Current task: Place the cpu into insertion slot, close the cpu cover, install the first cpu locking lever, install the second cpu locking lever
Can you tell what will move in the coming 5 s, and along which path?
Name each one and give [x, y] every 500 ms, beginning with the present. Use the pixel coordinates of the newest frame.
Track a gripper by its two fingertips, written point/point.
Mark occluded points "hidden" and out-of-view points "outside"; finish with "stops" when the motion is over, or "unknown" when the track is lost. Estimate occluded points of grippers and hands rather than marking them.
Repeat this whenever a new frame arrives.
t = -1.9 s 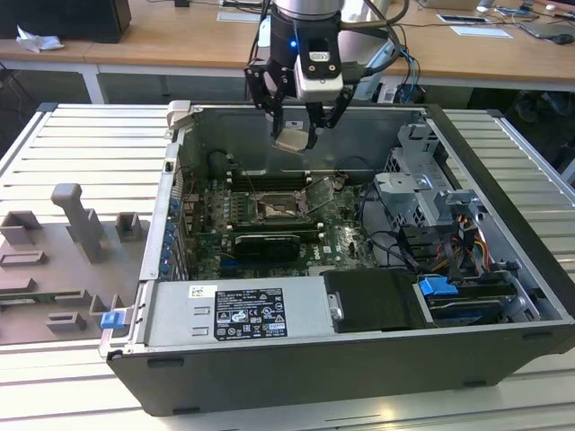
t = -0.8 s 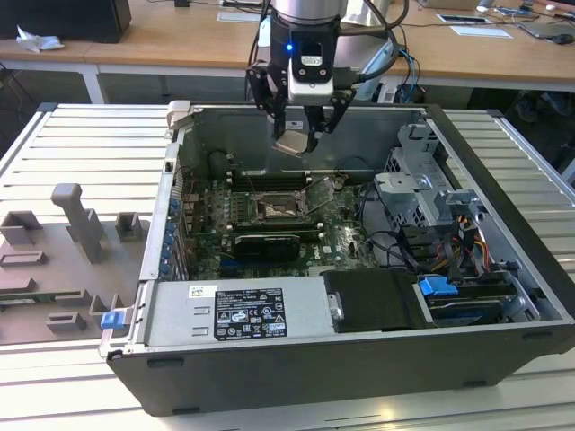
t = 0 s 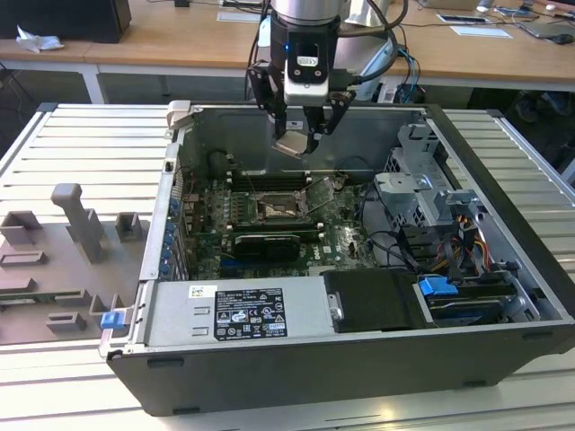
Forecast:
square silver CPU: [292, 145] [292, 145] [292, 146] [293, 146] [293, 147] [293, 148] [293, 151] [293, 153] [292, 154] stops
gripper: [309, 151]/[282, 140] [309, 152]/[283, 140] [309, 153]/[284, 140] [309, 153]/[285, 140] [309, 155]/[285, 141] [309, 157]/[285, 143] [308, 160]/[287, 145] [308, 162]/[288, 146] [307, 164]/[287, 148] stops

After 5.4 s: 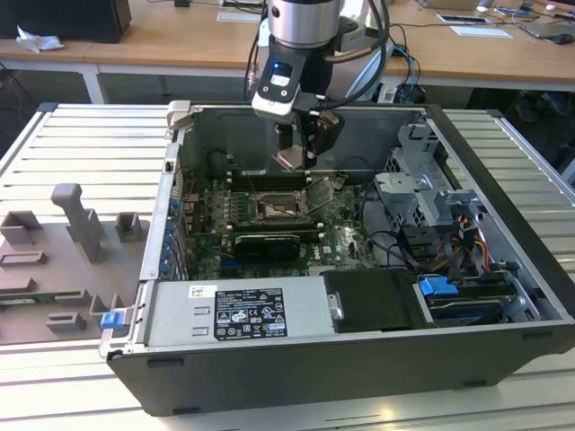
square silver CPU: [291, 158] [291, 159] [291, 160] [291, 161] [291, 164] [290, 167] [290, 171] [290, 176] [291, 178] [291, 180] [288, 184]
gripper: [306, 168]/[287, 152] [306, 169]/[287, 153] [306, 170]/[287, 154] [306, 171]/[287, 155] [306, 173]/[287, 156] [305, 176]/[288, 159] [303, 182]/[289, 164] [301, 188]/[291, 169] [300, 190]/[293, 170] [298, 194]/[294, 175] [294, 198]/[290, 178]

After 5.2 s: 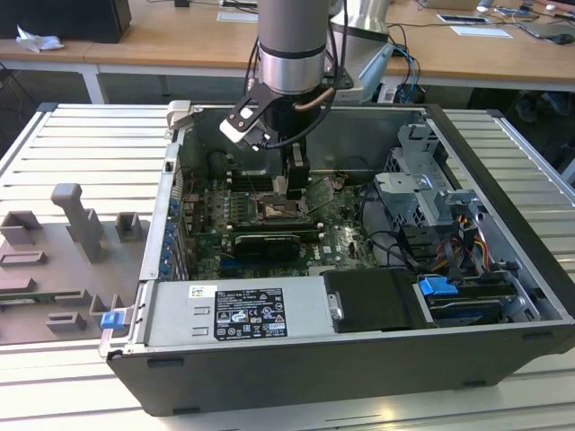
square silver CPU: [287, 186] [285, 190] [282, 195] [281, 198] [280, 200] stops
gripper: [293, 199]/[289, 180] [290, 201]/[286, 182] [286, 207]/[282, 188] [283, 211]/[280, 192] [283, 212]/[280, 194] [282, 215]/[280, 196] stops

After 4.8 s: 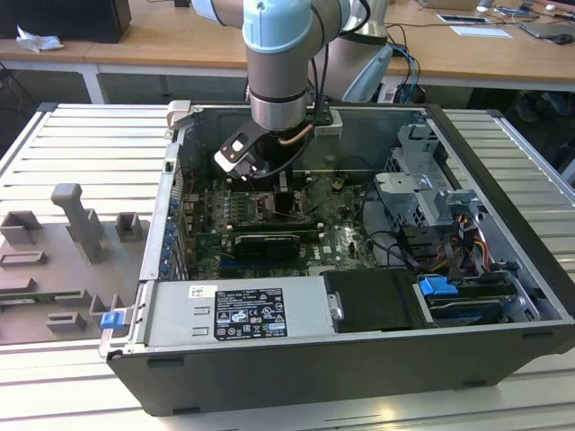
gripper: [282, 217]/[280, 198] [282, 218]/[280, 197] [282, 217]/[280, 199] [282, 217]/[280, 198] [282, 217]/[280, 195] [283, 214]/[280, 193] [282, 208]/[281, 198] [282, 203]/[281, 201] stops

